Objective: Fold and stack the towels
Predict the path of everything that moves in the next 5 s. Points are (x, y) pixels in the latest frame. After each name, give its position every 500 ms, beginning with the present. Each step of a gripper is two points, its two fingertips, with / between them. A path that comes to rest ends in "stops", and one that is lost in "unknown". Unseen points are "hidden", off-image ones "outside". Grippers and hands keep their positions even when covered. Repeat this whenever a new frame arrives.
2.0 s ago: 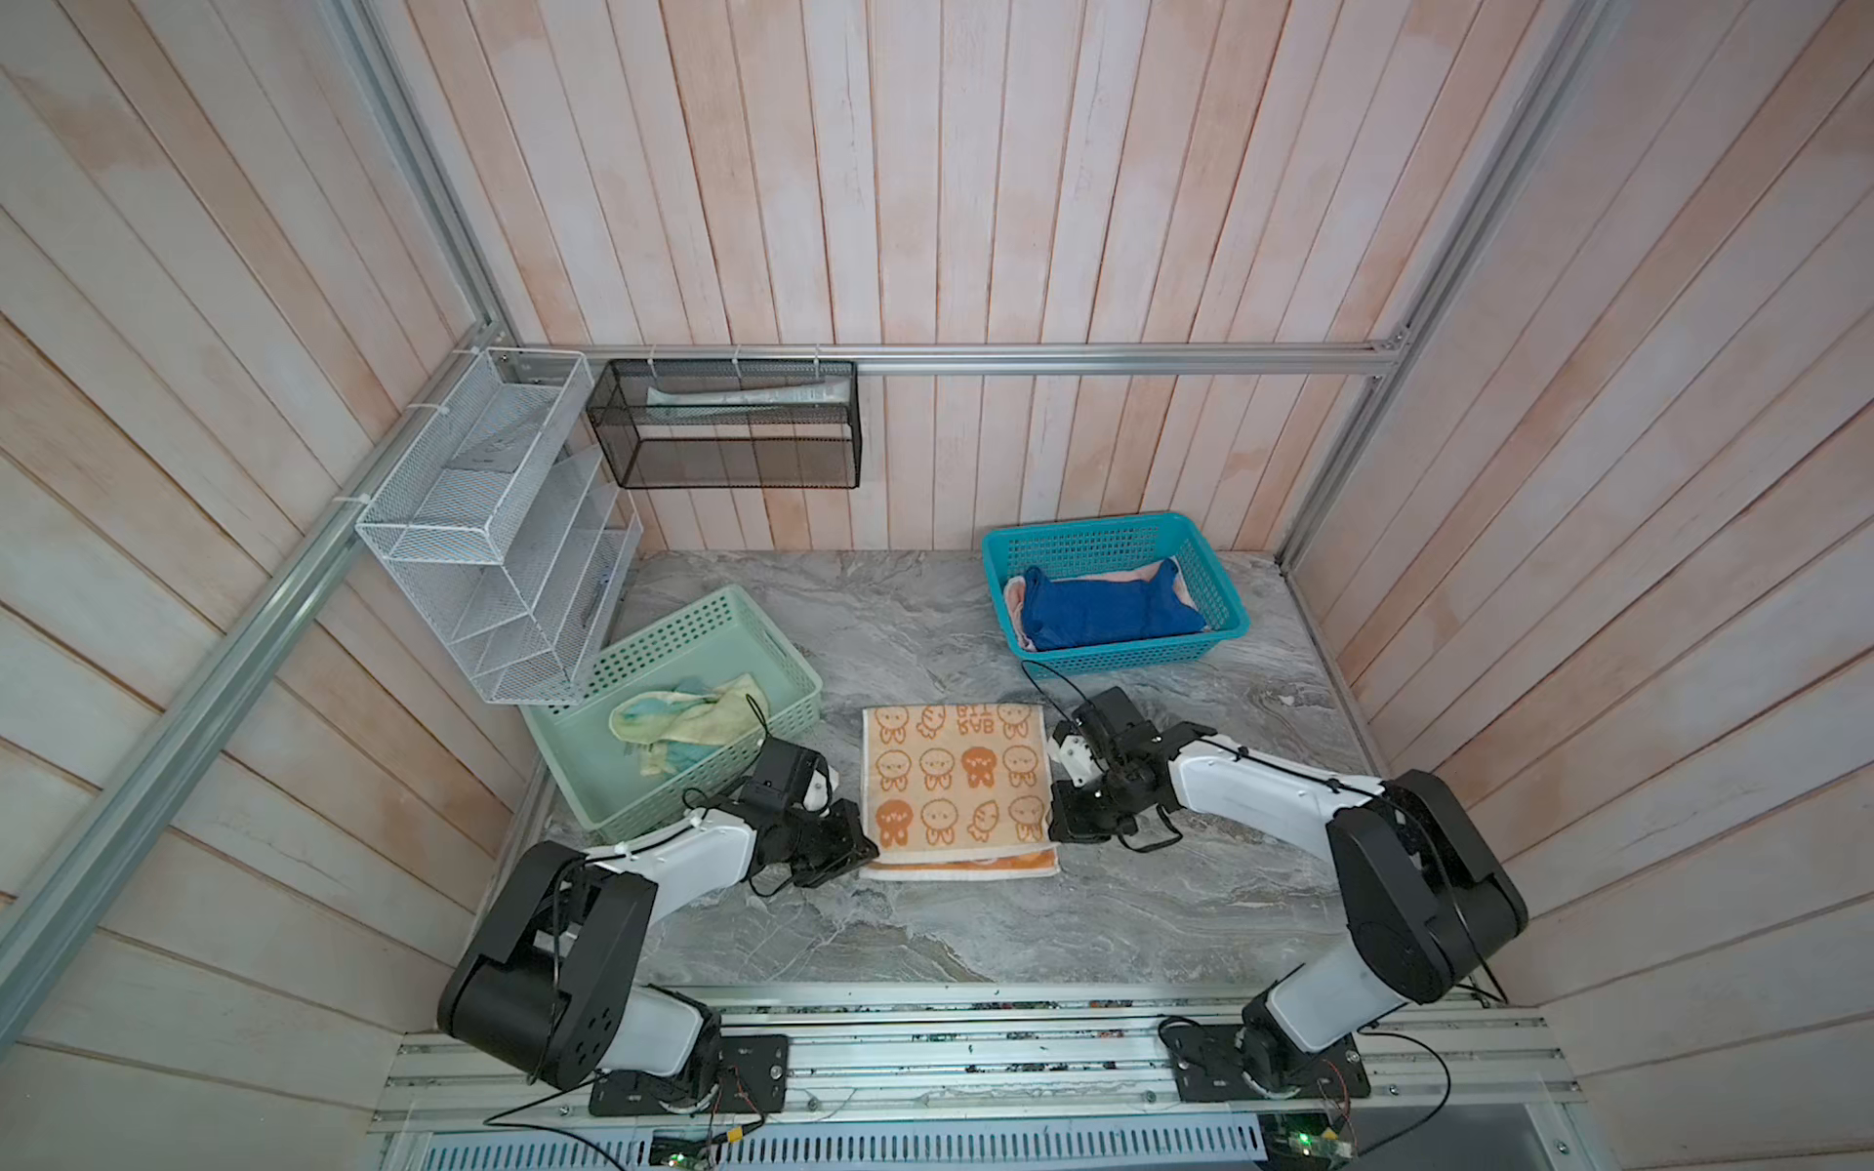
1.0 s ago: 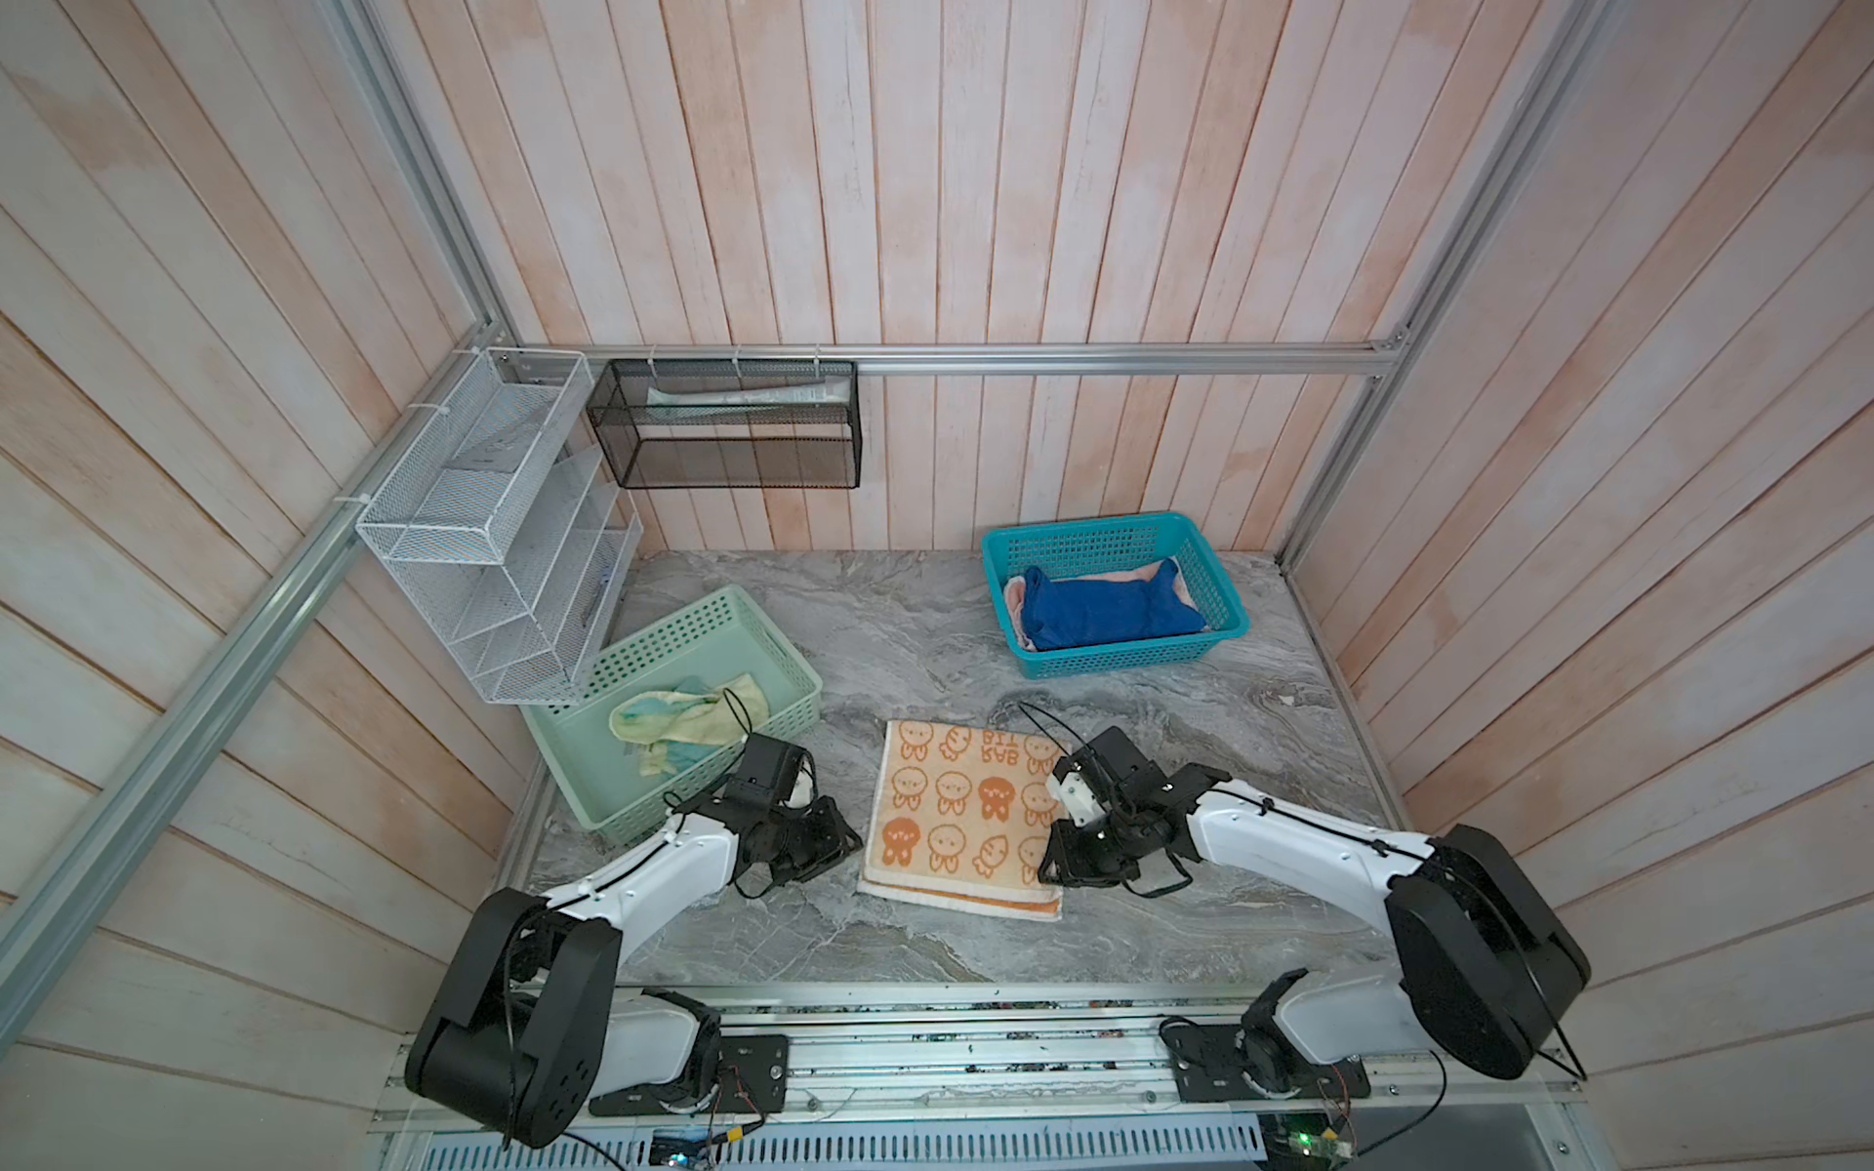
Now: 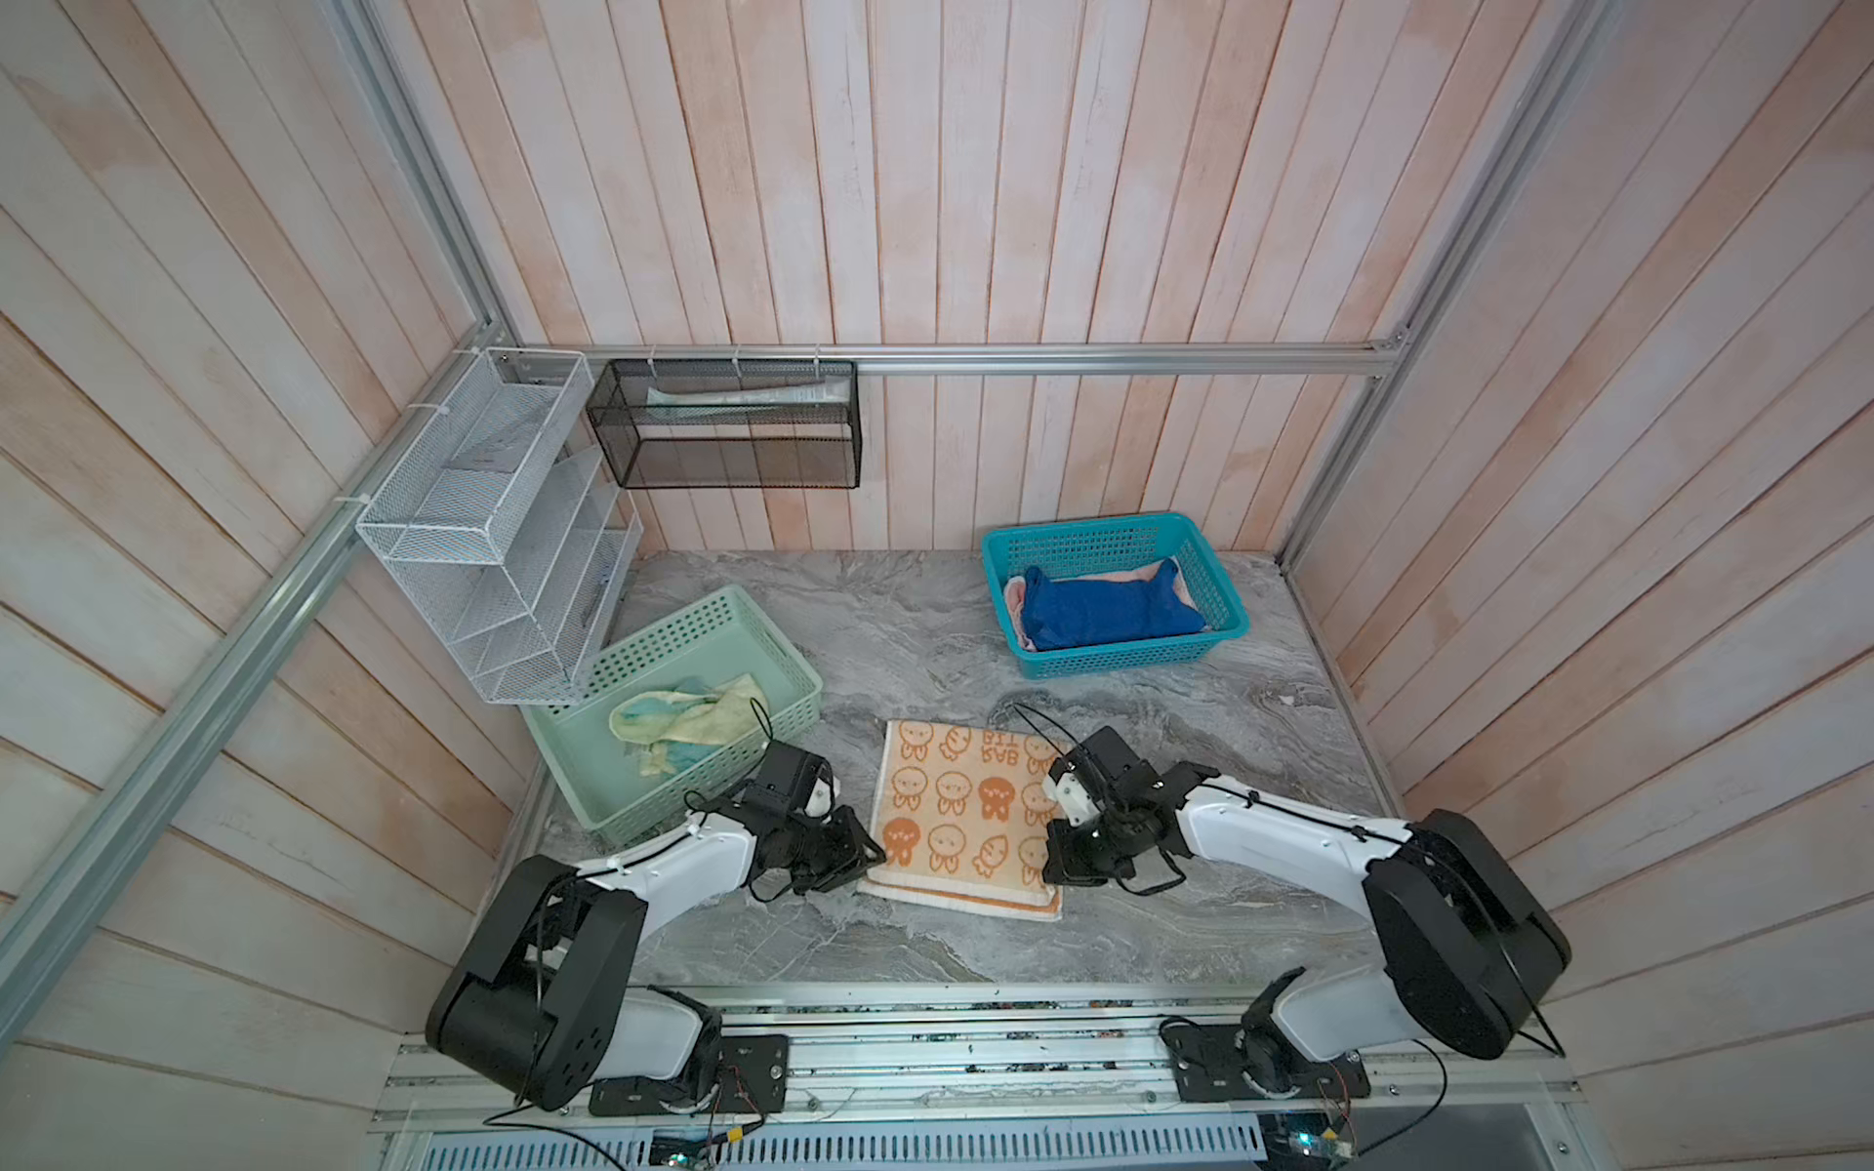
left gripper: (884, 861)/(887, 855) (879, 846)/(881, 840) (870, 899)/(876, 887) (881, 842)/(887, 832) (893, 786)/(899, 776) (902, 741)/(905, 735) (903, 728)/(905, 723) (904, 758)/(908, 751) (903, 798)/(908, 787) (908, 823)/(911, 813) (907, 803)/(909, 797)
right gripper: (1048, 881)/(1043, 872) (1051, 852)/(1048, 843) (1048, 919)/(1043, 910) (1051, 870)/(1046, 861) (1055, 821)/(1049, 812) (1054, 776)/(1051, 767) (1063, 739)/(1060, 730) (1074, 755)/(1071, 746) (1073, 812)/(1066, 799) (1069, 830)/(1064, 819) (1073, 791)/(1070, 782)

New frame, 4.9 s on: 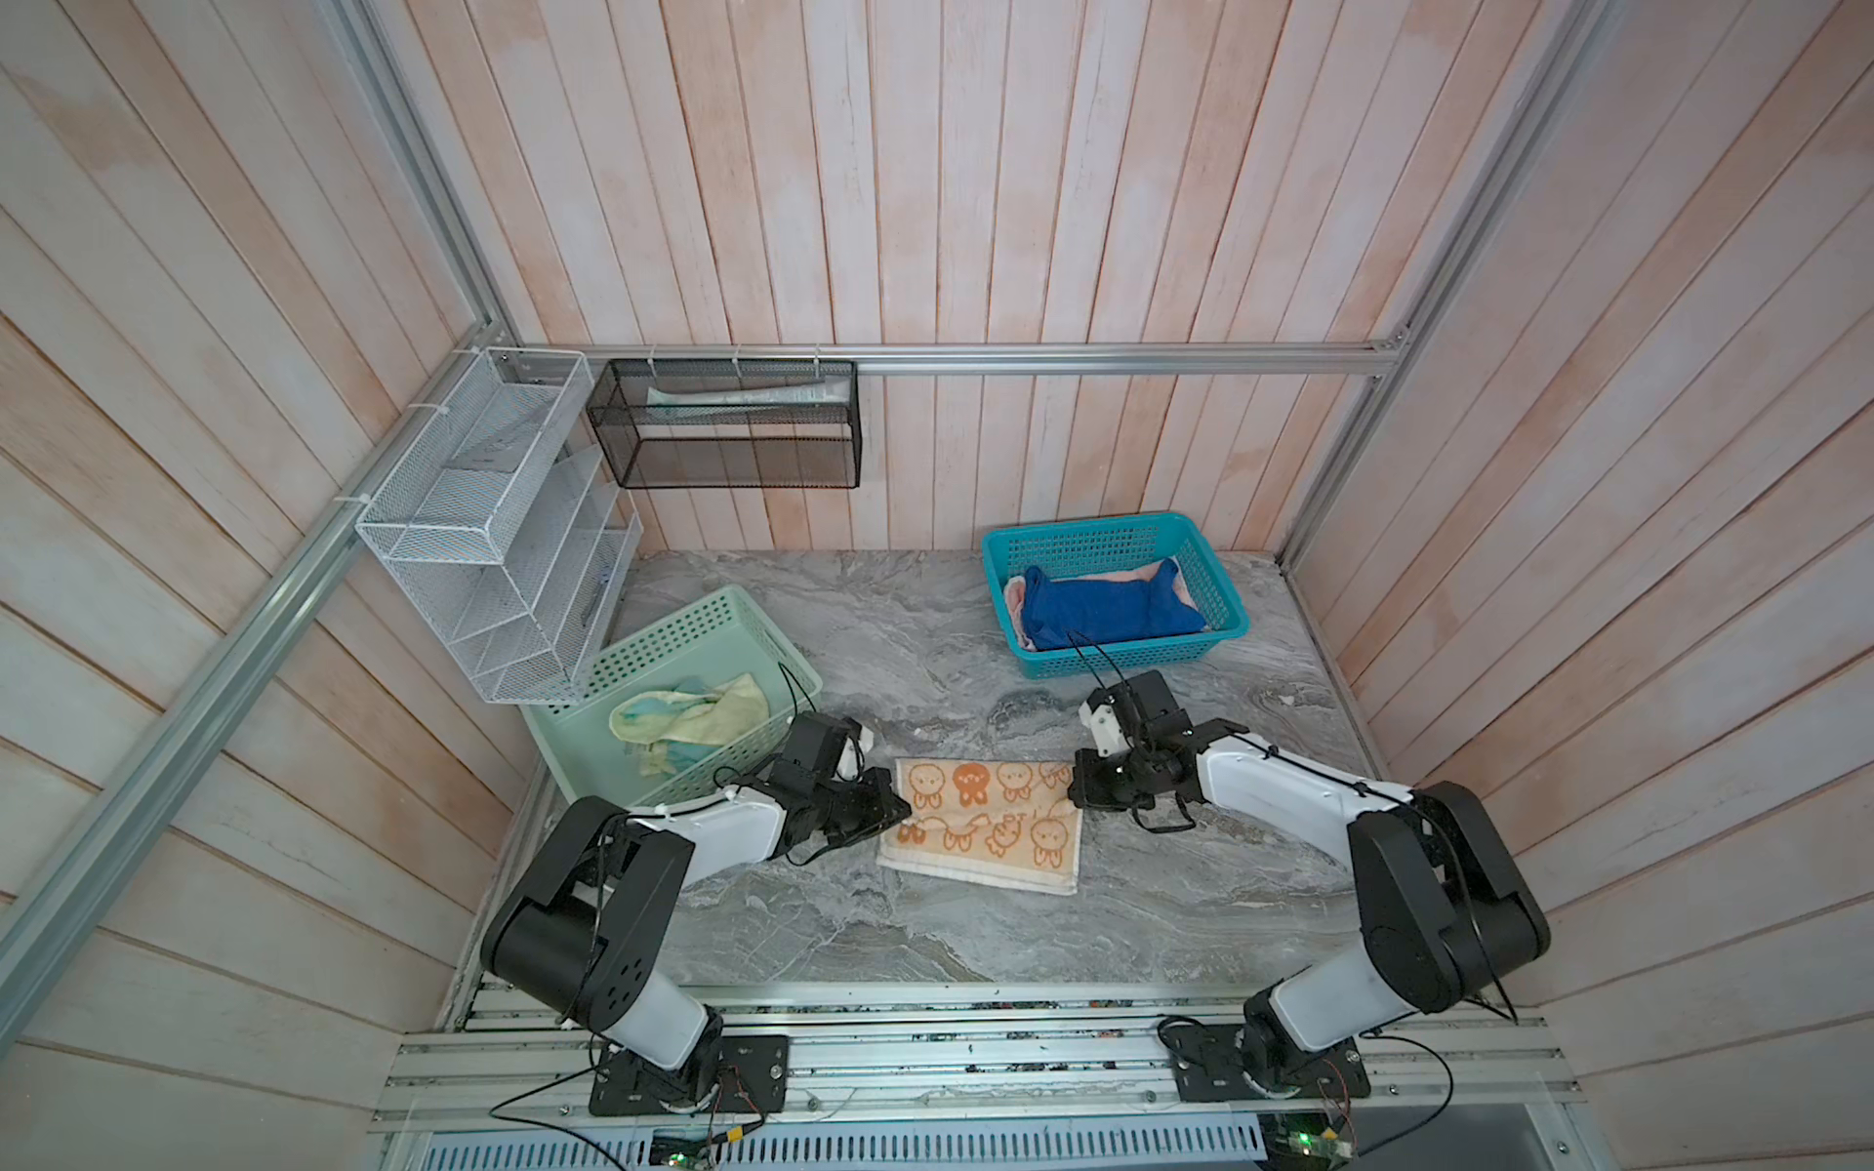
orange patterned towel: (984, 823) (990, 799) (988, 808) (986, 816) (982, 823) (973, 824) (964, 825) (965, 756) (1008, 634) (1081, 593) (1097, 602)
left gripper: (908, 814)/(911, 808) (902, 761)/(905, 755) (900, 793)/(903, 786) (898, 824)/(901, 816) (905, 847)/(909, 838) (951, 840)/(960, 829) (998, 832)/(1010, 820) (970, 784)/(981, 772) (928, 739)/(937, 725) (920, 731)/(929, 719) (874, 692)/(880, 672)
right gripper: (1072, 799)/(1069, 790) (1078, 758)/(1075, 749) (1076, 776)/(1074, 767) (1075, 794)/(1073, 785) (1072, 809)/(1069, 800) (1061, 815)/(1057, 806) (1050, 820)/(1044, 812) (1026, 729)/(1021, 718) (1060, 599)/(1057, 588) (1140, 572)/(1137, 560) (1157, 570)/(1152, 553)

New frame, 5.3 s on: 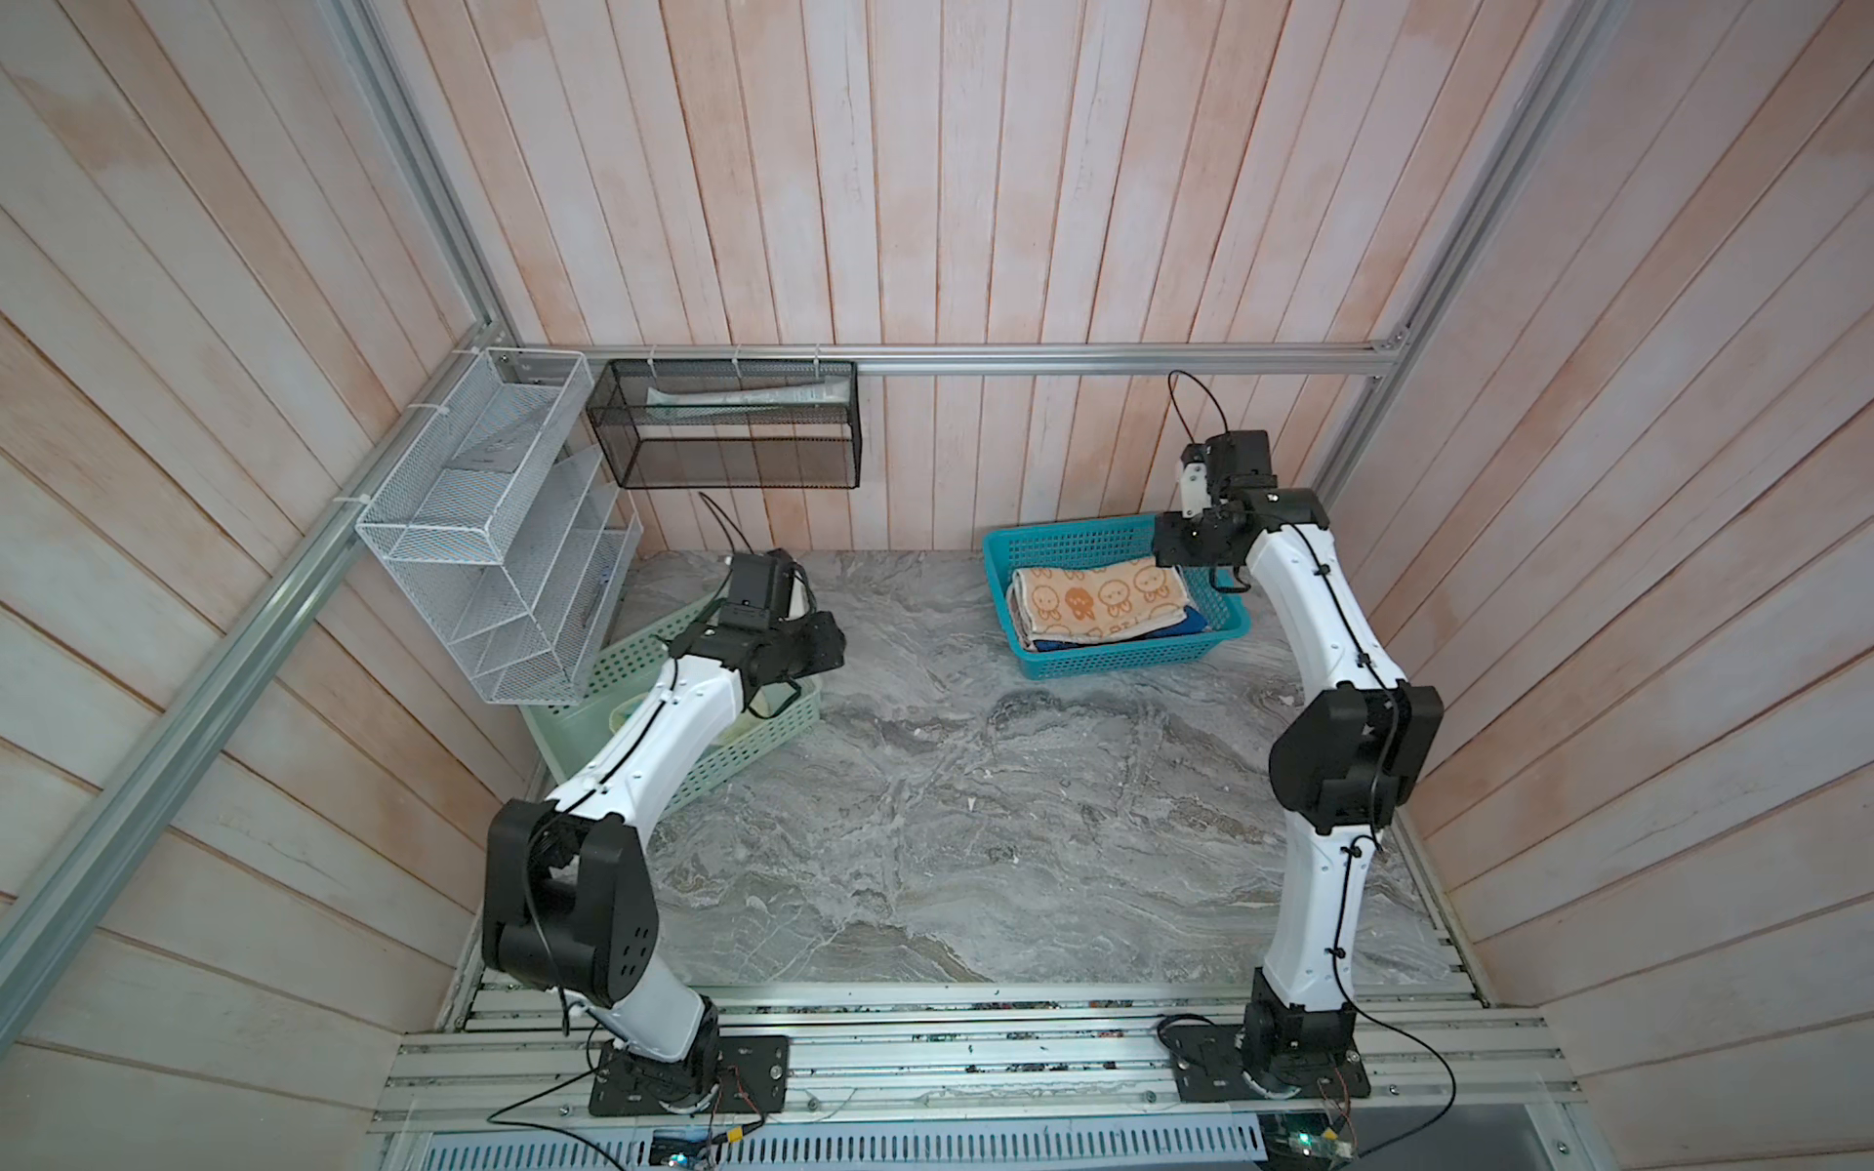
yellow and teal towel: (685, 723) (725, 651) (764, 579) (849, 618) (941, 742) stops
left gripper: (840, 662)/(843, 635) (820, 626)/(822, 604) (800, 590)/(800, 572) (830, 622)/(834, 604) (897, 723)/(909, 702) (905, 768)/(917, 751) (905, 787)/(914, 773) (894, 802)/(902, 790) (888, 771)/(891, 762) (893, 750)/(896, 741) (892, 752)/(895, 743)
right gripper: (1160, 562)/(1154, 542) (1121, 606)/(1112, 583) (1083, 650)/(1070, 625) (1068, 688)/(1053, 662) (1056, 730)/(1042, 706) (995, 773)/(983, 756) (941, 755)/(929, 737) (938, 759)/(927, 742) (998, 741)/(989, 726) (980, 752)/(970, 737) (974, 757)/(962, 742)

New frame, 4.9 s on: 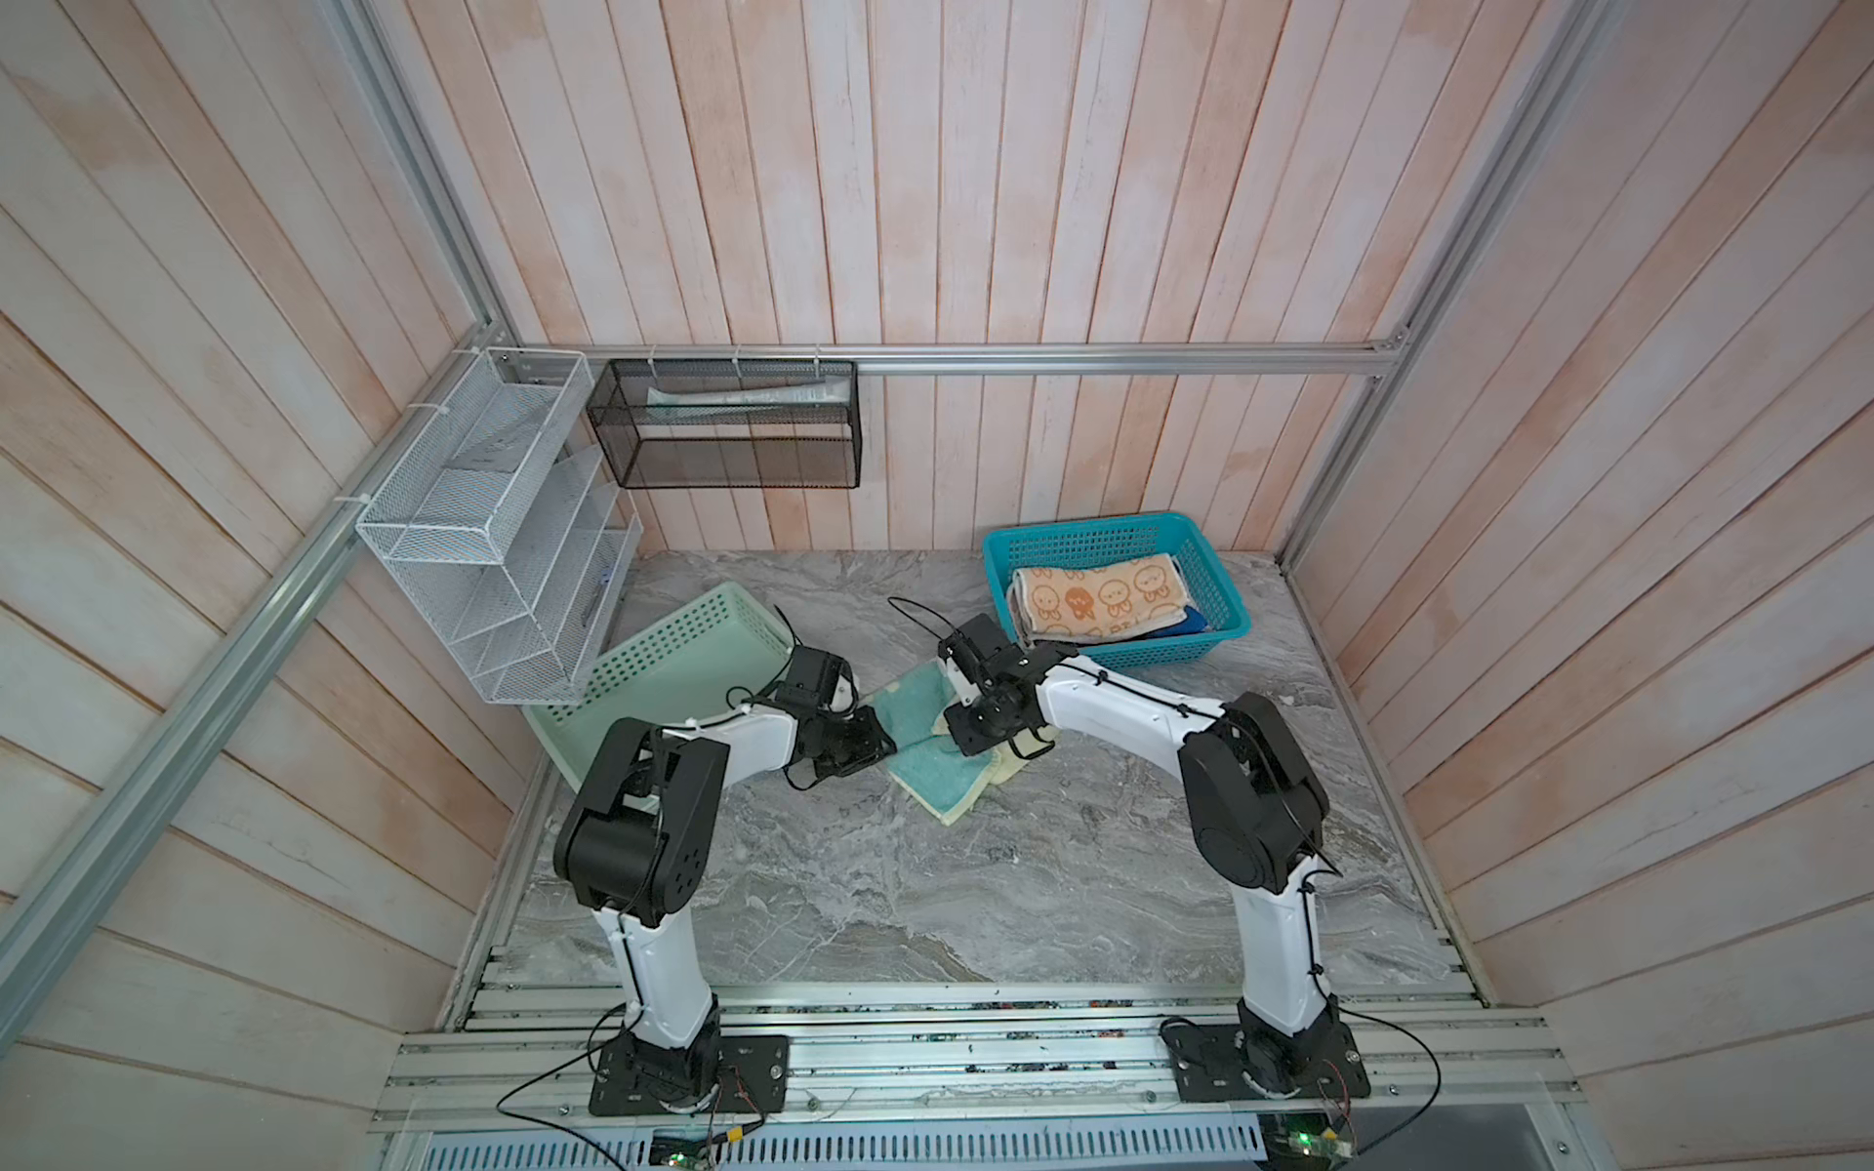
yellow and teal towel: (952, 735) (968, 759) (978, 773) (978, 773) (985, 775) (988, 776) (985, 776) (990, 779) (995, 779) (1020, 781) (1044, 756)
left gripper: (893, 752)/(896, 744) (888, 751)/(890, 742) (899, 780)/(905, 773) (934, 856)/(949, 852) (952, 885)/(972, 882) (971, 891)/(992, 888) (973, 898)/(993, 895) (963, 896)/(981, 893) (965, 882)/(981, 878) (971, 810)/(981, 803) (944, 700)/(950, 689)
right gripper: (963, 749)/(952, 735) (1015, 788)/(1003, 773) (1046, 811)/(1035, 797) (1048, 811)/(1038, 799) (1068, 814)/(1061, 803) (1066, 803)/(1058, 790) (1049, 788)/(1044, 774) (1098, 817)/(1092, 805) (1090, 815)/(1081, 803) (1106, 748)/(1100, 736) (1187, 658)/(1181, 646)

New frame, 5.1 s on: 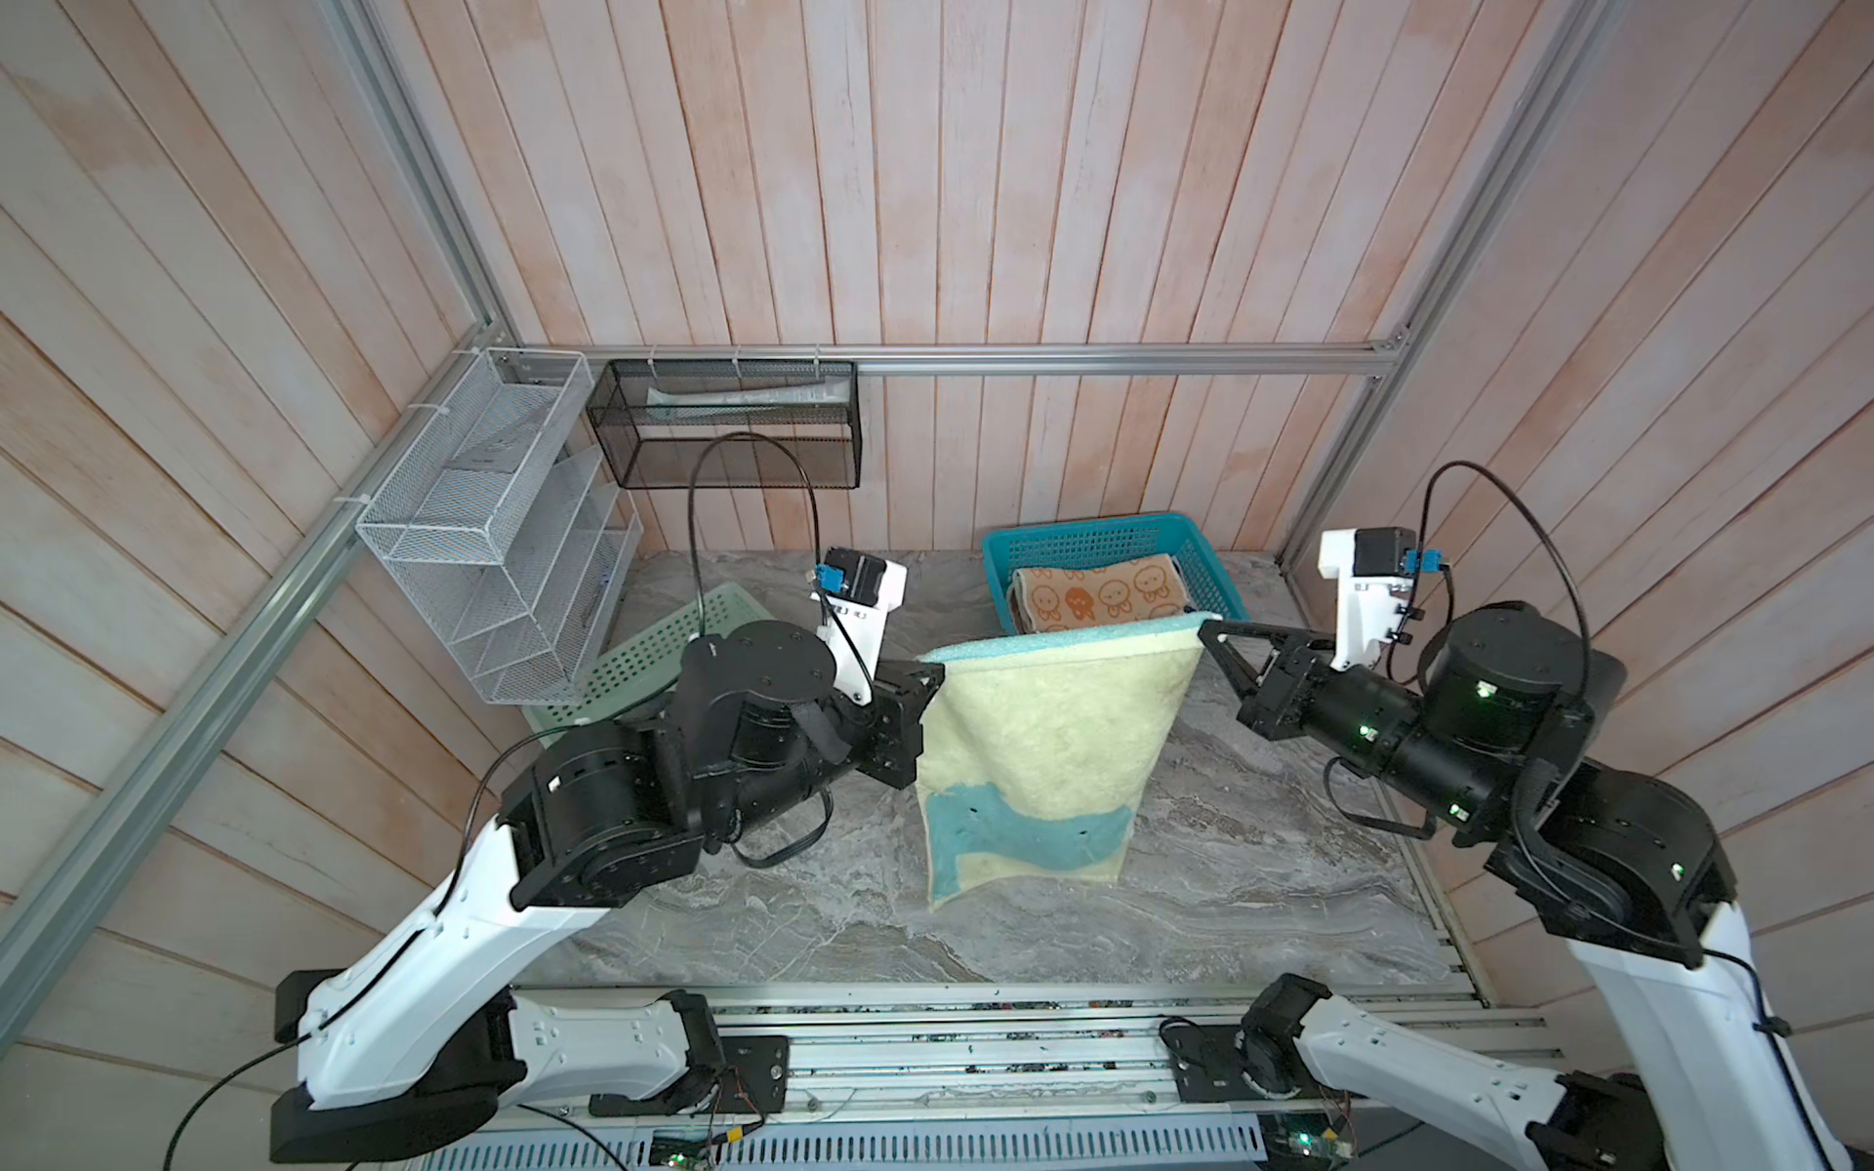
yellow and teal towel: (1048, 749) (975, 754) (940, 772) (943, 802) (943, 804) (942, 825) (940, 825) (940, 837) (940, 849) stops
left gripper: (937, 676)/(943, 665) (892, 619)/(896, 610) (876, 683)/(876, 671) (875, 846)/(878, 838) (873, 817)/(876, 808) (874, 879)/(877, 871) (869, 860)/(873, 851) (867, 913)/(873, 905) (873, 928)/(879, 919) (867, 924)/(881, 909) (860, 853)/(873, 838)
right gripper: (1206, 638)/(1200, 626) (1105, 621)/(1102, 610) (1039, 680)/(1036, 669) (1033, 814)/(1030, 805) (1031, 785)/(1026, 777) (1039, 855)/(1033, 847) (1037, 835)/(1031, 826) (1040, 896)/(1034, 887) (1045, 896)/(1040, 887) (1041, 880)/(1031, 867) (1025, 806)/(1014, 792)

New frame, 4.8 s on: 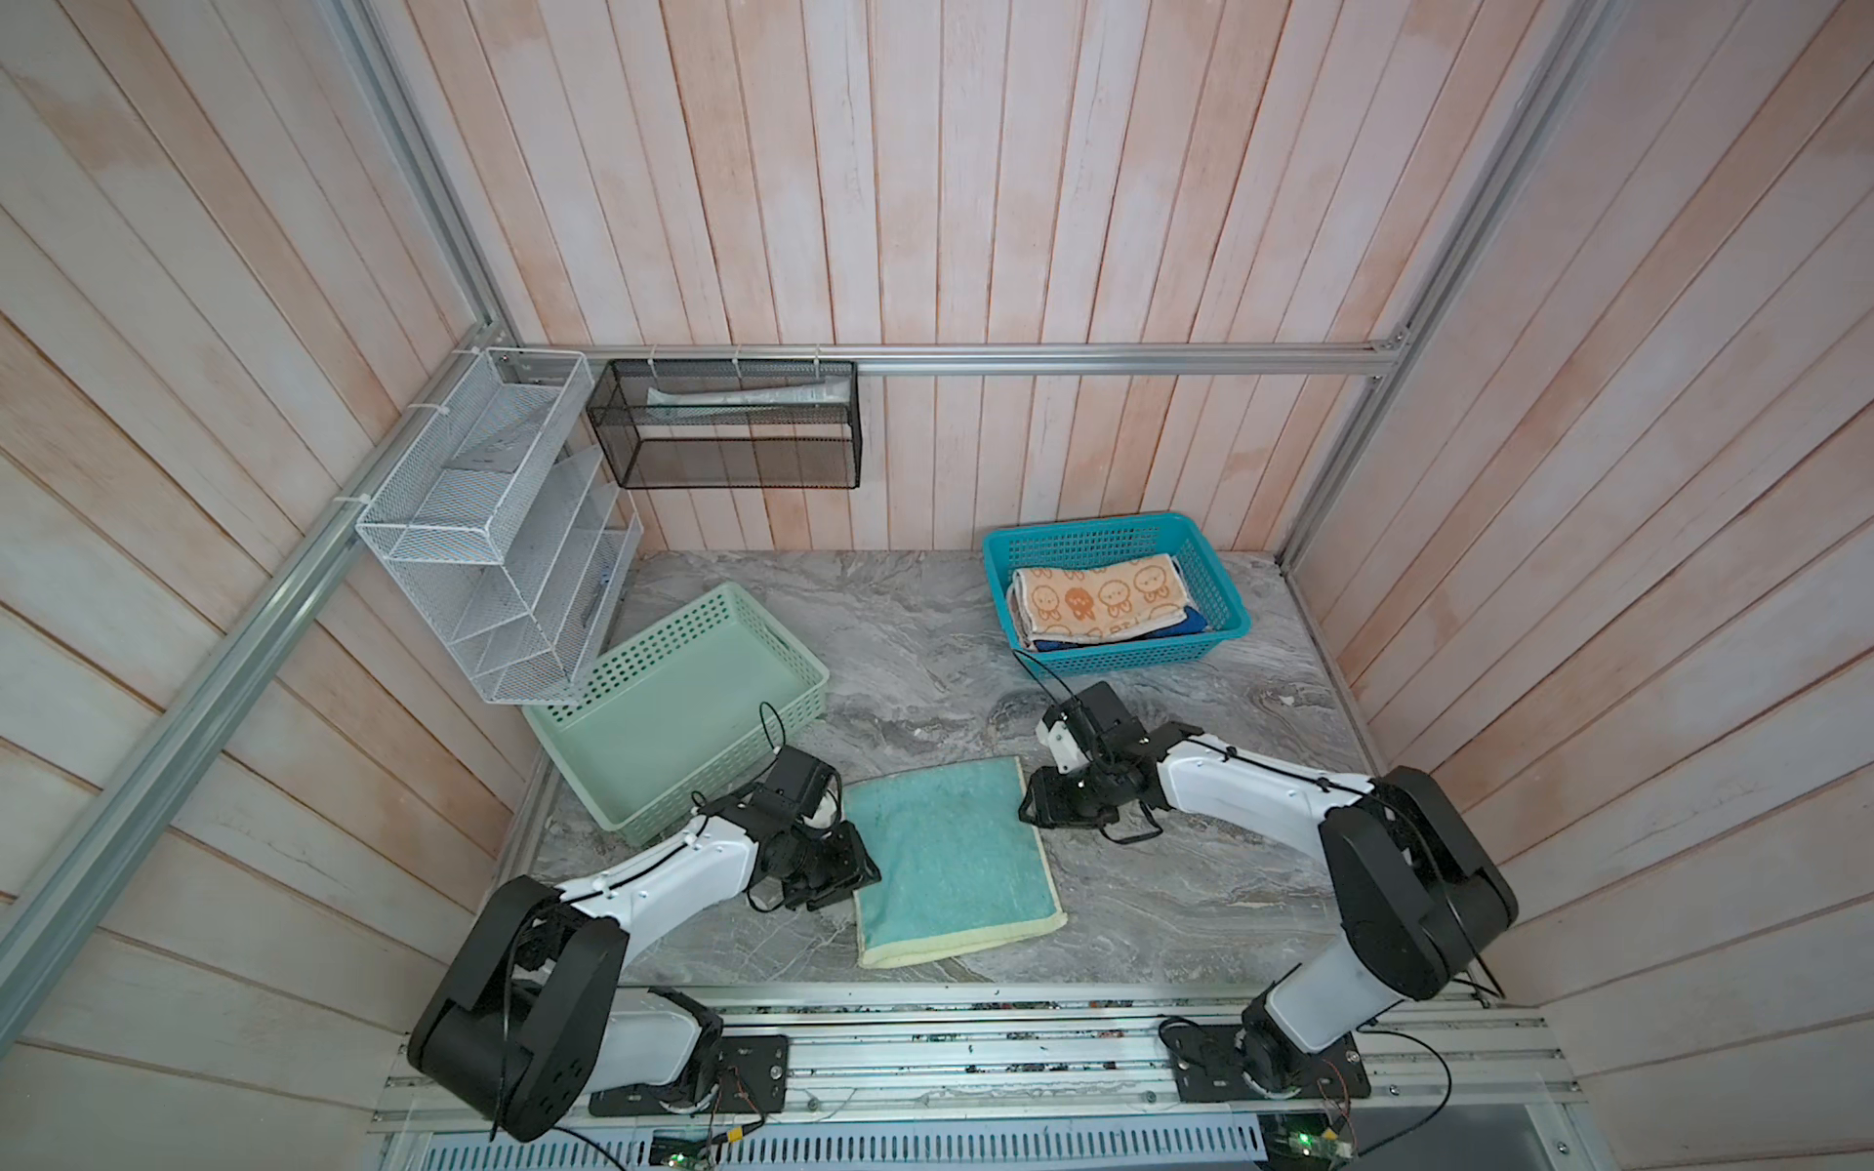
yellow and teal towel: (949, 861) (949, 861) (949, 859) (952, 819) (955, 793) stops
left gripper: (867, 887)/(881, 872) (849, 802)/(861, 787) (855, 794)/(863, 783) (868, 748)/(873, 739) (872, 736)/(877, 726) (867, 763)/(875, 749) (861, 790)/(873, 773) (865, 793)/(875, 779) (870, 779)/(876, 770) (855, 826)/(867, 811) (899, 779)/(914, 758)
right gripper: (1031, 826)/(1019, 811) (1016, 776)/(1007, 764) (1010, 770)/(1003, 760) (1027, 739)/(1021, 730) (1041, 740)/(1033, 729) (1043, 772)/(1032, 758) (1045, 805)/(1031, 787) (1041, 809)/(1031, 796) (1034, 793)/(1028, 785) (1048, 849)/(1037, 834) (1048, 831)/(1034, 814)

